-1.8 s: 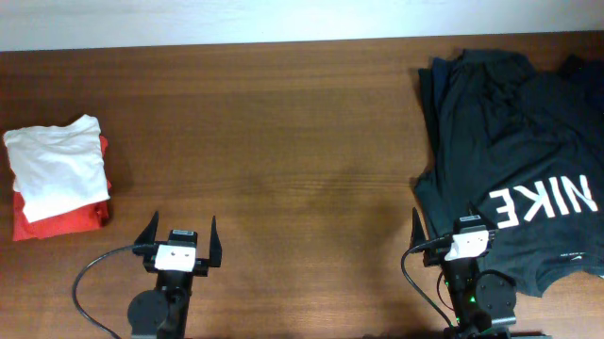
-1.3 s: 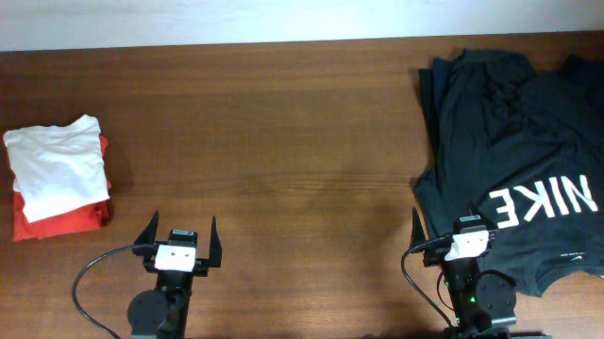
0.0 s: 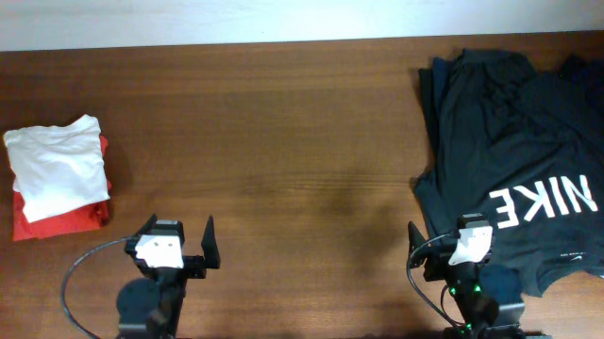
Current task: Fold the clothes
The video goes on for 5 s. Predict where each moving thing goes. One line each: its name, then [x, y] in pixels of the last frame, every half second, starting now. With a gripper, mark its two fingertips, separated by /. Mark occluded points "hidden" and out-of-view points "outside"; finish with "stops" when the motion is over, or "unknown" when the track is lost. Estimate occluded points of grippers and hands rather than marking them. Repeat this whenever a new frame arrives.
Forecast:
dark NIKE T-shirt: [519, 173] [519, 173] [519, 173] [519, 173] [519, 173] [501, 171] [483, 168] [452, 175] [412, 192] [403, 194] [379, 188]
robot's left gripper: [156, 217]/[208, 218] [160, 194]/[212, 197] [174, 193]/[223, 199] [175, 193]/[223, 199] [175, 193]/[223, 199] [175, 193]/[223, 199] [175, 193]/[223, 199] [175, 193]/[223, 199] [199, 196]/[242, 204] [226, 260]/[261, 242] [251, 248]/[270, 237]
robot's right gripper: [411, 225]/[457, 219] [411, 218]/[459, 216] [414, 206]/[447, 207] [418, 209]/[445, 211] [422, 206]/[445, 208] [433, 211]/[433, 211] [425, 152]/[426, 152] [285, 163]/[288, 160] [347, 165]/[392, 154] [394, 170]/[441, 170] [394, 173]/[441, 173]

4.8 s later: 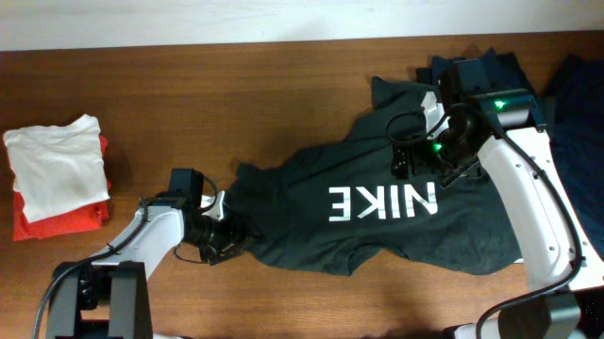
dark NIKE T-shirt: [398, 195] [349, 177] [300, 159] [269, 149] [266, 148] [262, 144] [262, 142] [248, 151] [248, 162] [251, 167] [252, 167]
robot's left gripper: [240, 251]/[263, 236] [255, 233]/[255, 233] [110, 97]/[113, 95] [181, 187]/[218, 164] [262, 255]/[301, 238] [290, 229]/[322, 213] [298, 211]/[298, 211] [228, 224]/[228, 224] [136, 241]/[136, 241] stops
robot's right gripper: [394, 172]/[441, 172] [394, 175]/[442, 175] [402, 178]/[450, 177] [402, 178]/[451, 177] [405, 179]/[454, 177] [408, 182]/[458, 180] [409, 183]/[459, 181] [408, 179]/[458, 178] [388, 182]/[433, 189] [376, 207]/[417, 215] [378, 221]/[410, 223]

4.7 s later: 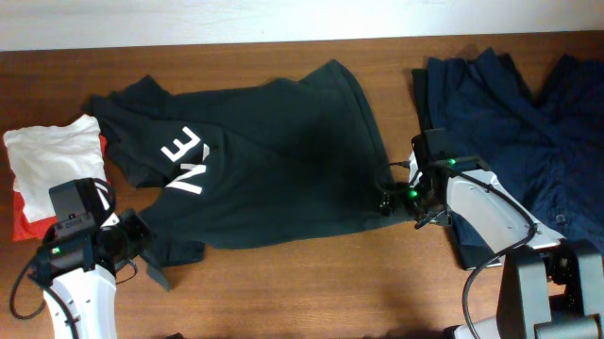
dark NIKE T-shirt: [251, 167] [253, 167] [253, 167] [254, 166] [256, 165] [257, 165] [256, 165] [275, 157] [294, 149] [256, 96] [205, 32]
robot's left gripper: [136, 237]/[136, 237] [136, 238]/[136, 238] [137, 239]/[137, 239] [137, 240]/[137, 240] [137, 241]/[137, 241] [137, 241]/[137, 241] [137, 240]/[137, 240] [115, 174]/[115, 174] [22, 102]/[22, 102] [70, 37]/[70, 37] outside
robot's right gripper: [382, 210]/[422, 216] [391, 241]/[401, 241] [401, 196]/[428, 198] [379, 188]/[380, 188] [393, 169]/[433, 180] [388, 215]/[423, 228] [401, 216]/[402, 216] [458, 151]/[458, 151] [549, 87]/[550, 87] [500, 1]/[501, 2] outside

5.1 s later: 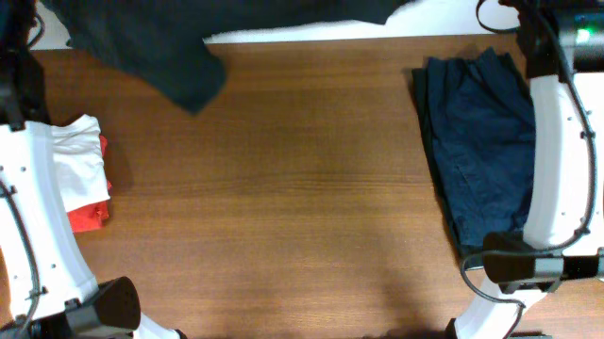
dark NIKE T-shirt: [198, 24] [273, 90] [281, 147] [280, 165] [279, 170] [278, 156] stops
robot's left gripper: outside [138, 124]/[138, 124] [164, 217]/[164, 217] [144, 256]/[144, 256] [150, 225]/[150, 225] [143, 188]/[143, 188] [138, 184]/[169, 165] [155, 198]/[188, 181] [182, 204]/[212, 200] [196, 217]/[224, 218] [210, 224]/[210, 224]
robot's right gripper: outside [448, 116]/[449, 116] [433, 208]/[434, 208] [442, 251]/[442, 251] [438, 228]/[439, 228] [428, 186]/[429, 186] [402, 152]/[443, 159] [410, 180]/[440, 186] [409, 204]/[438, 210] stops

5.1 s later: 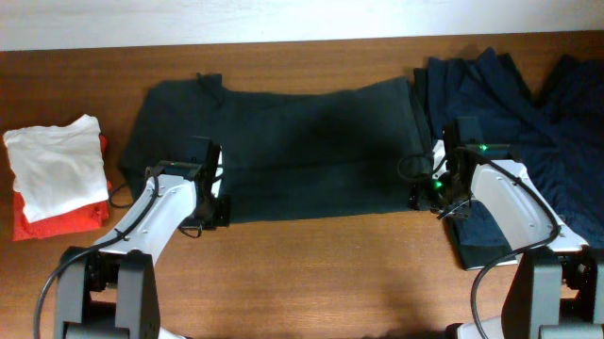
dark NIKE T-shirt: [277, 153] [277, 153] [277, 153] [277, 153] [274, 156] [269, 163] [268, 165] [266, 166] [266, 167] [268, 167] [271, 170]
robot's left gripper: [211, 222]/[211, 222] [193, 127]/[202, 127] [149, 175]/[194, 165] [146, 214]/[187, 197] [157, 229]/[191, 214] [128, 273]/[161, 249] [112, 261]/[151, 229] [114, 258]/[153, 227] [115, 258]/[154, 226] [129, 212]/[168, 190] [140, 228]/[178, 208]
robot's right gripper: [409, 204]/[437, 210] [410, 206]/[437, 211] [410, 198]/[435, 203] [412, 186]/[435, 190] [415, 186]/[435, 190] [417, 200]/[436, 203] [399, 181]/[415, 183] [404, 181]/[405, 181] [395, 141]/[418, 146] [414, 188]/[422, 190] [414, 203]/[421, 204]

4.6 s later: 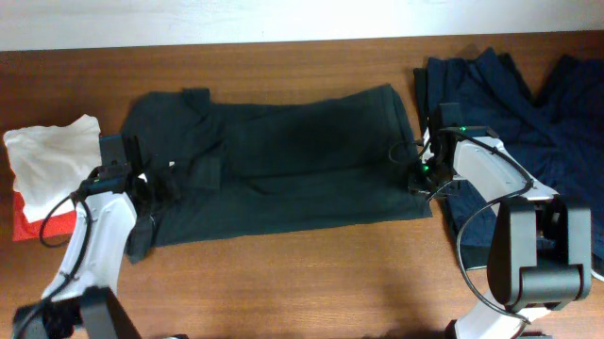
dark NIKE T-shirt: [268, 167] [272, 170] [276, 174] stops
robot's left gripper: [131, 214]/[170, 192] [139, 232]/[178, 212] [128, 259]/[169, 240] [110, 263]/[149, 239] [141, 236]/[164, 225] [144, 242]/[154, 237] [146, 242]/[159, 235] [135, 234]/[135, 234] [82, 242]/[111, 224] [132, 258]/[159, 242] [128, 269]/[142, 259]
robot's right gripper: [414, 191]/[422, 192] [415, 204]/[420, 205] [430, 228]/[430, 228] stops

